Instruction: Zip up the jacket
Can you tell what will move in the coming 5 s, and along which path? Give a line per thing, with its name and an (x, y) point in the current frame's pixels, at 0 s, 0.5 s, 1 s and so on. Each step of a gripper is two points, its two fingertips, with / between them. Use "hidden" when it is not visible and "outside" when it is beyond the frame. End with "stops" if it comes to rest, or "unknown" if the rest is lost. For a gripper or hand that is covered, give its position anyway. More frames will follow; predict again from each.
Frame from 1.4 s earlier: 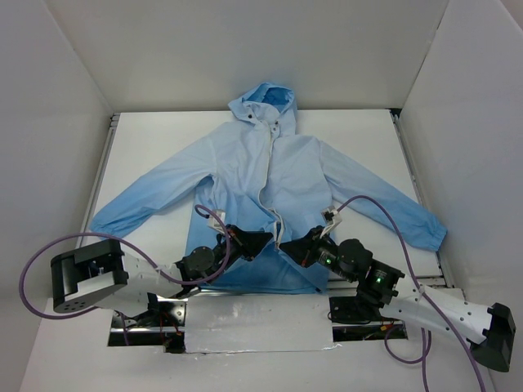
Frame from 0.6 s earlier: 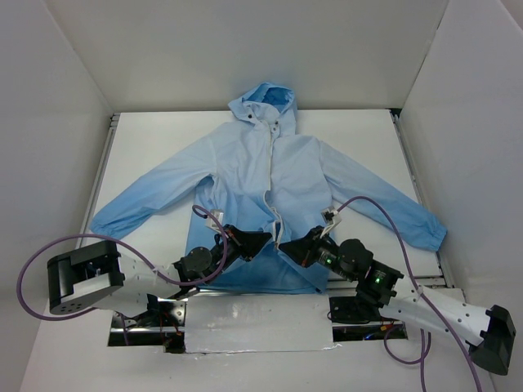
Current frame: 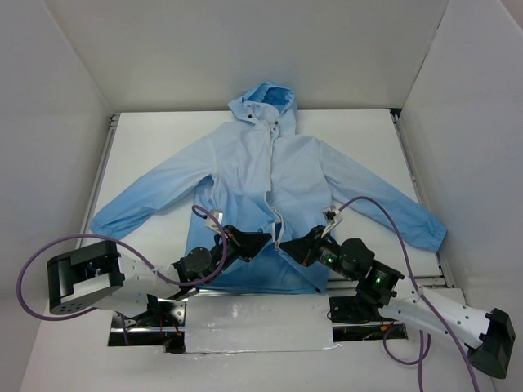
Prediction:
robot's left gripper: (269, 233)/(270, 234) (270, 234)/(270, 234) (270, 234)/(270, 234) (271, 235)/(271, 235) (273, 236)/(273, 236) (275, 237)/(275, 237) (274, 236)/(274, 236) (273, 240)/(273, 240) (273, 240)/(273, 240) (273, 242)/(273, 242) (274, 245)/(274, 245)
robot's right gripper: (281, 243)/(282, 243) (281, 241)/(282, 241) (280, 242)/(281, 241) (281, 240)/(281, 240) (283, 237)/(284, 237) (283, 240)/(284, 239) (285, 231)/(292, 228) (293, 210)/(310, 206) (289, 242)/(294, 243) (277, 258)/(280, 263) (274, 255)/(277, 261)

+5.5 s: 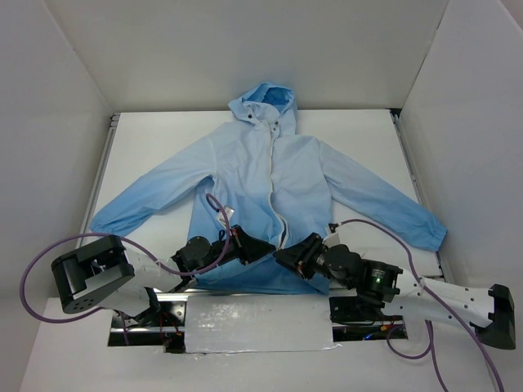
robot's left gripper: (274, 246)/(275, 246) (274, 246)/(275, 246) (275, 248)/(275, 248) (275, 249)/(275, 249) (275, 248)/(275, 248) (283, 242)/(283, 243) (283, 239)/(283, 239) (284, 237)/(285, 237) (282, 238)/(283, 238) (285, 240)/(285, 240) (289, 241)/(289, 242)
robot's right gripper: (274, 253)/(277, 259) (275, 252)/(278, 258) (277, 250)/(281, 256) (280, 254)/(280, 255) (281, 253)/(281, 253) (287, 245)/(287, 245) (288, 242)/(288, 242) (287, 243)/(287, 243) (288, 244)/(288, 244) (291, 243)/(291, 243) (295, 238)/(295, 238)

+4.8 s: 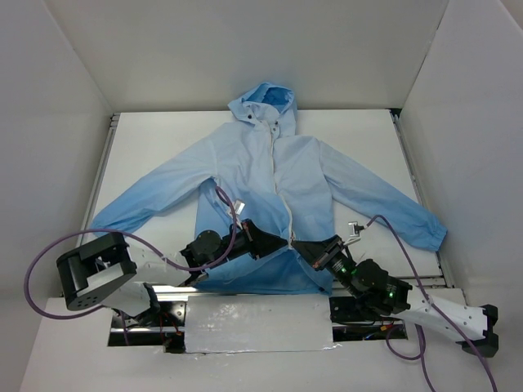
robot's left gripper: (286, 241)/(286, 241) (289, 243)/(290, 243) (282, 246)/(282, 247) (278, 258)/(278, 258) (277, 280)/(277, 280) (267, 281)/(267, 281) (258, 288)/(258, 288) (247, 283)/(248, 283) (241, 276)/(258, 285) (199, 234)/(226, 227) (134, 192)/(164, 176)
robot's right gripper: (293, 241)/(293, 241) (293, 235)/(293, 235) (285, 235)/(285, 235) (283, 230)/(283, 230) (290, 210)/(290, 210) (273, 161)/(273, 161) (265, 112)/(265, 112) (285, 96)/(285, 96) (296, 67)/(305, 74) (327, 43)/(351, 55) (365, 184)/(393, 186)

